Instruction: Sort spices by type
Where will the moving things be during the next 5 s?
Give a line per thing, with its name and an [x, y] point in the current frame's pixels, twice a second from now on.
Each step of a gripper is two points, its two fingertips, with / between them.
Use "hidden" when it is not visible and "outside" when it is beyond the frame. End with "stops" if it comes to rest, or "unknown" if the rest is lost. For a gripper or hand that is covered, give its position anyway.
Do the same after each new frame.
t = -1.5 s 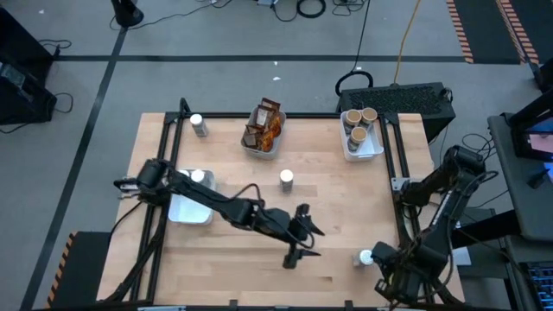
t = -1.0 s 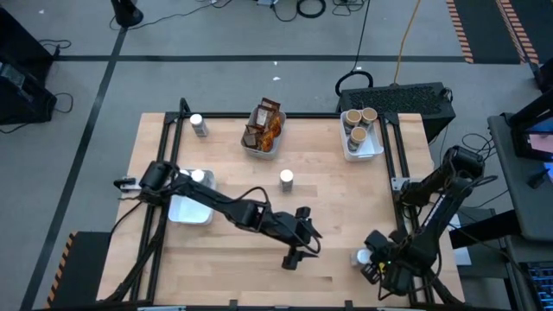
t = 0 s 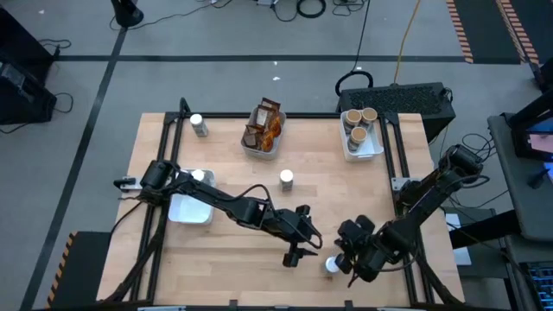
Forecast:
white-capped spice jar: [331, 264] [330, 265] [329, 265] [329, 263] [329, 259] [328, 256] [327, 258] [285, 214] [200, 190] [198, 196] [197, 202]
robot's left gripper: [322, 238]/[317, 256] [324, 247]/[325, 268] [331, 255]/[334, 275] [334, 257]/[339, 276] [334, 254]/[340, 272] [336, 247]/[341, 263] [338, 250]/[340, 265] [300, 207]/[299, 224] [213, 180]/[210, 195] [205, 192]/[202, 205] [205, 196]/[202, 209]
robot's right gripper: [334, 244]/[334, 244] [346, 233]/[346, 233] [347, 239]/[347, 239] [351, 244]/[351, 244] [352, 246]/[352, 246] [352, 245]/[352, 245] [351, 244]/[351, 244] [345, 240]/[345, 240] [332, 230]/[332, 230] [306, 222]/[306, 222] [302, 219]/[302, 219]

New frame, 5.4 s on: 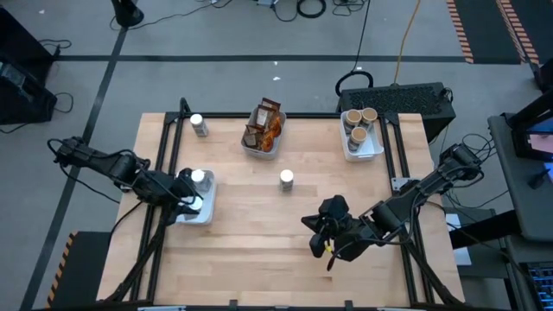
white-capped spice jar: [194, 206] [190, 198] [188, 194] stops
robot's left gripper: [203, 201]/[200, 214] [206, 205]/[203, 218] [210, 195]/[210, 207] [214, 182]/[217, 194] [215, 183]/[218, 195] [214, 183]/[217, 195] [214, 183]/[217, 201] [219, 185]/[221, 203] [206, 184]/[208, 204] [205, 187]/[206, 203] [195, 192]/[196, 207]

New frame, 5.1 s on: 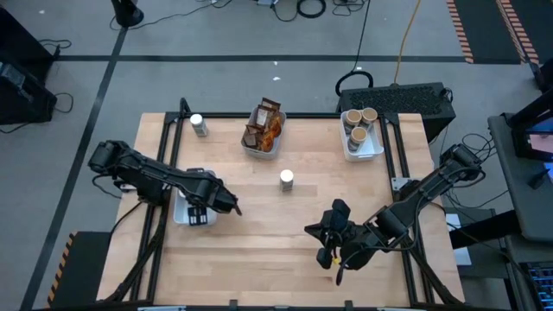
robot's left gripper: [194, 191]/[195, 207] [189, 192]/[190, 207] [194, 188]/[195, 204] [221, 190]/[221, 206] [270, 174]/[273, 190] [281, 159]/[282, 173] [291, 161]/[292, 175] [291, 160]/[293, 178] [290, 166]/[291, 187] stops
robot's right gripper: [306, 229]/[306, 229] [306, 231]/[306, 231] [306, 231]/[306, 231] [306, 229]/[306, 229] [311, 217]/[311, 217] [306, 184]/[306, 184] [315, 168]/[315, 168] [320, 173]/[320, 173] stops

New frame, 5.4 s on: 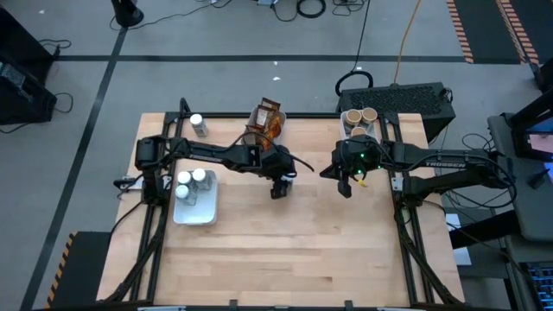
white-capped spice jar: [286, 181] [283, 176] [245, 172] [226, 181] [207, 190] hidden hidden hidden hidden hidden hidden
robot's left gripper: [289, 170]/[291, 183] [285, 168]/[288, 178] [248, 165]/[257, 173] [216, 180]/[227, 187] [200, 181]/[211, 186] [197, 186]/[208, 190] [196, 186]/[207, 190] [195, 182]/[206, 186] [193, 182]/[204, 186] [190, 180]/[206, 186] [186, 179]/[203, 186]
robot's right gripper: [320, 175]/[320, 175] [320, 174]/[320, 174] [317, 169]/[317, 169] [313, 168]/[313, 168] [305, 173]/[305, 173] stops

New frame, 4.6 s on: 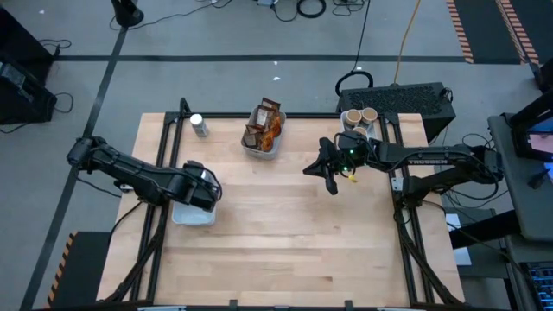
white-capped spice jar: [199, 125] [199, 125] [199, 125] [199, 125] [199, 125] [199, 125] [199, 125] [199, 125] [199, 125] [202, 125] [209, 146]
robot's left gripper: [190, 180]/[207, 186] [186, 178]/[203, 185] [197, 151]/[215, 158] [190, 116]/[206, 120] [190, 116]/[204, 120] [189, 115]/[206, 120] [190, 117]/[207, 122] [191, 122]/[205, 127] [193, 122]/[204, 125] [195, 123]/[205, 125] [204, 127]/[213, 127]

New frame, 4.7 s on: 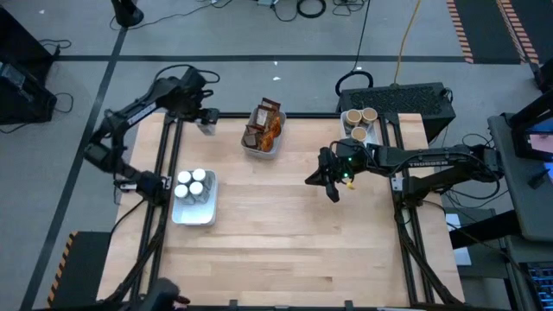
white-capped spice jar: [205, 124] [212, 160] [219, 196] [203, 200] [190, 204] [194, 203] stops
robot's left gripper: [198, 122]/[208, 123] [206, 139]/[216, 140] [210, 189]/[220, 190] [185, 199]/[198, 200] [181, 201]/[193, 203] [190, 202]/[202, 204] [189, 200]/[200, 202] [187, 200]/[203, 204] [186, 195]/[202, 199] [217, 152]/[231, 159] [268, 113]/[272, 127]
robot's right gripper: [305, 182]/[305, 182] [305, 181]/[305, 181] [301, 178]/[301, 178] [300, 180]/[300, 180] [298, 179]/[298, 179] [298, 179]/[298, 179] [298, 179]/[298, 179] [298, 179]/[298, 179] [297, 178]/[297, 178] [296, 169]/[296, 169] [325, 162]/[325, 162]

